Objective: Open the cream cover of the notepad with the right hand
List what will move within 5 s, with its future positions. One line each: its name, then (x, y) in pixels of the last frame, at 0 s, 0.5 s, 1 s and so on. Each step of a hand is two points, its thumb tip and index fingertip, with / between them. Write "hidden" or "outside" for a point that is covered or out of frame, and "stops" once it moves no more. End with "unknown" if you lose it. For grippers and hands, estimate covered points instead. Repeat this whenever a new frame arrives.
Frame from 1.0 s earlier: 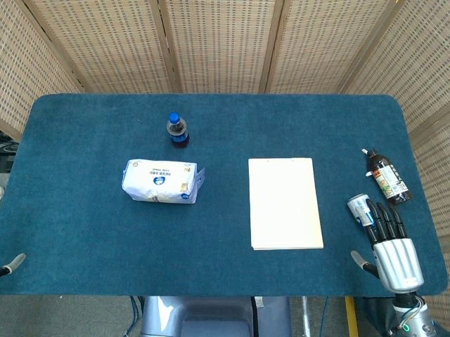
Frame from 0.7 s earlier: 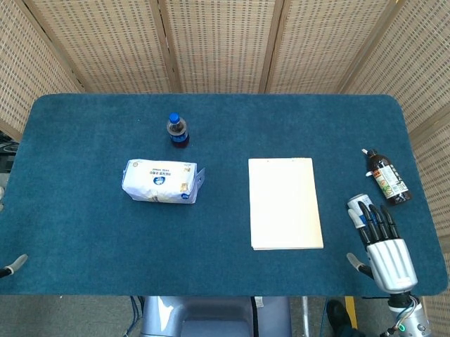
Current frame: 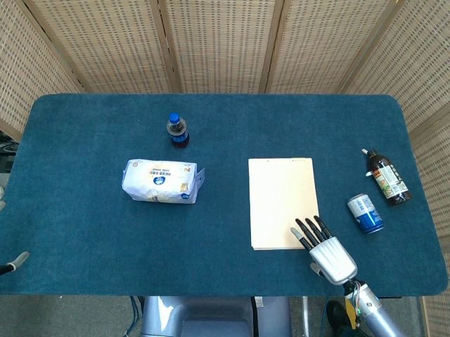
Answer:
cream-covered notepad: (284, 204) (284, 204) (284, 204) (284, 204) (283, 202) (278, 193) (276, 190) (276, 187) (278, 194) (285, 218) (291, 250)
left robot hand: (28, 253)/(5, 202) (29, 252)/(6, 201) (30, 251)/(6, 201) (30, 251)/(6, 201) (30, 251)/(6, 201) (30, 252)/(7, 201) (31, 251)/(9, 200) (31, 249)/(8, 199) (31, 250)/(9, 200) (33, 251)/(12, 200) (35, 252)/(15, 201)
right robot hand: (311, 265)/(292, 228) (304, 258)/(285, 228) (301, 251)/(283, 225) (300, 247)/(283, 222) (298, 242)/(283, 219) (294, 232)/(279, 210) (287, 219)/(270, 196) (283, 211)/(272, 195) (289, 218)/(279, 201) (305, 240)/(294, 223) (317, 266)/(306, 254)

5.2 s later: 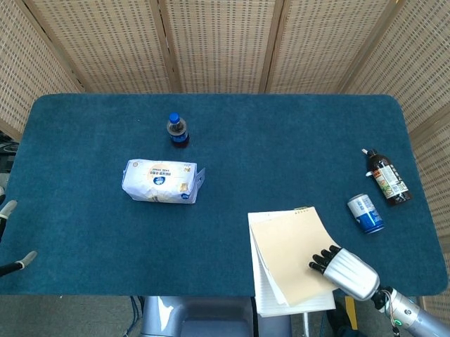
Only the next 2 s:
cream-covered notepad: (293, 261) (291, 265) (292, 252) (291, 234) (290, 226)
left robot hand: (36, 252)/(16, 201) (37, 251)/(18, 201) (37, 247)/(17, 197) (37, 241)/(17, 192) (36, 237)/(15, 189)
right robot hand: (321, 275)/(310, 265) (317, 265)/(303, 246) (309, 218)/(297, 194) (301, 182)/(295, 158) (292, 162)/(290, 140)

